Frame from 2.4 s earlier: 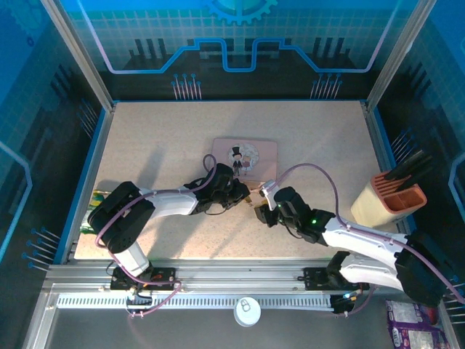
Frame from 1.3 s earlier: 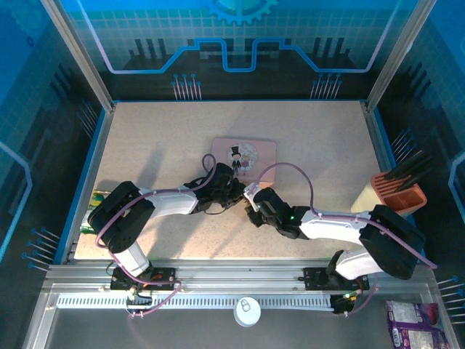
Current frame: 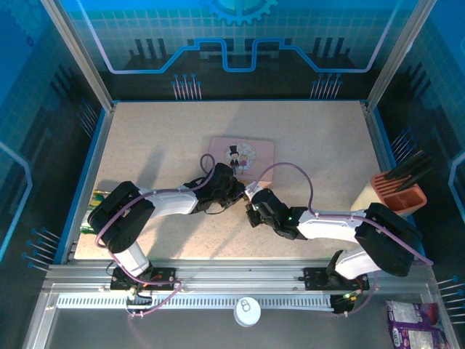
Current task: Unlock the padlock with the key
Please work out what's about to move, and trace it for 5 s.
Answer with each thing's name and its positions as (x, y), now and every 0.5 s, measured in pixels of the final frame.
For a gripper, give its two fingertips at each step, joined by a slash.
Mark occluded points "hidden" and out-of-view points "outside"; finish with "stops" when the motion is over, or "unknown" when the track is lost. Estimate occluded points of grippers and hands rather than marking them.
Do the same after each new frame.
brass padlock: (243, 193) (244, 193) (246, 193) (246, 193) (247, 193) (248, 193) (247, 193) (250, 193) (256, 196) stops
robot's left gripper: (245, 191)/(247, 190) (246, 191)/(247, 190) (246, 193)/(250, 190) (246, 194)/(253, 189) (231, 189)/(243, 183) (196, 169)/(216, 165) (204, 165)/(223, 163) (209, 169)/(227, 167) (220, 177)/(237, 174) stops
robot's right gripper: (251, 201)/(252, 200) (251, 202)/(252, 202) (254, 201)/(254, 201) (255, 202)/(256, 202) (256, 203)/(256, 203) (259, 202)/(259, 202) (255, 199)/(260, 200) (260, 189)/(269, 188) (258, 185)/(265, 184) (259, 187)/(264, 188) (257, 184)/(261, 185)

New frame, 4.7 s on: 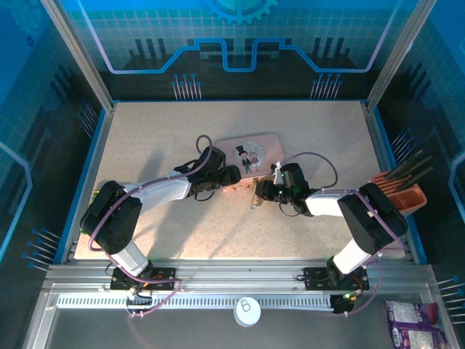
brass padlock: (257, 196) (256, 195) (253, 194) (253, 194) (253, 194) (252, 191) (253, 187) (260, 182) (266, 181) (272, 182) (282, 189)
small metal key: (254, 207) (253, 207) (247, 204) (247, 204) (247, 205) (245, 202) (245, 197) (252, 190) (257, 189) (261, 189) (272, 199)
robot's left gripper: (220, 177)/(237, 174) (221, 178)/(237, 174) (220, 178)/(236, 173) (220, 179)/(236, 174) (220, 180)/(236, 174) (221, 180)/(237, 175) (223, 180)/(239, 175) (223, 178)/(239, 173) (222, 176)/(238, 171) (222, 174)/(238, 169) (222, 163)/(239, 158)
robot's right gripper: (258, 186)/(262, 187) (257, 184)/(260, 184) (256, 183)/(257, 183) (258, 183)/(258, 183) (261, 183)/(261, 183) (260, 183)/(260, 183) (263, 180)/(263, 181) (270, 177)/(270, 178) (274, 175)/(274, 176) (280, 176)/(280, 176) (289, 180)/(290, 180)

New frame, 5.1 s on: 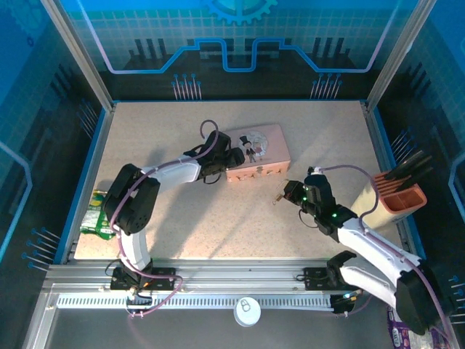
brass padlock: (284, 192) (286, 211) (285, 222) (282, 220) (279, 218) stops
small metal key: (275, 202) (283, 224) (285, 234) (283, 232) (281, 230) stops
robot's left gripper: (223, 160)/(239, 156) (217, 154)/(238, 150) (189, 167)/(213, 164) (168, 170)/(193, 166) (164, 173)/(189, 169) (162, 172)/(188, 169) (154, 158)/(182, 157) (149, 166)/(176, 168) (145, 164)/(170, 163) (144, 160)/(169, 158) (144, 161)/(169, 159)
robot's right gripper: (291, 182)/(291, 182) (293, 200)/(294, 201) (291, 210)/(292, 210) (282, 208)/(282, 208) (271, 201)/(280, 200) (270, 194)/(283, 191) (290, 166)/(307, 161) (306, 171)/(329, 168) (306, 167)/(330, 165) (306, 163)/(332, 162) (307, 160)/(333, 159)

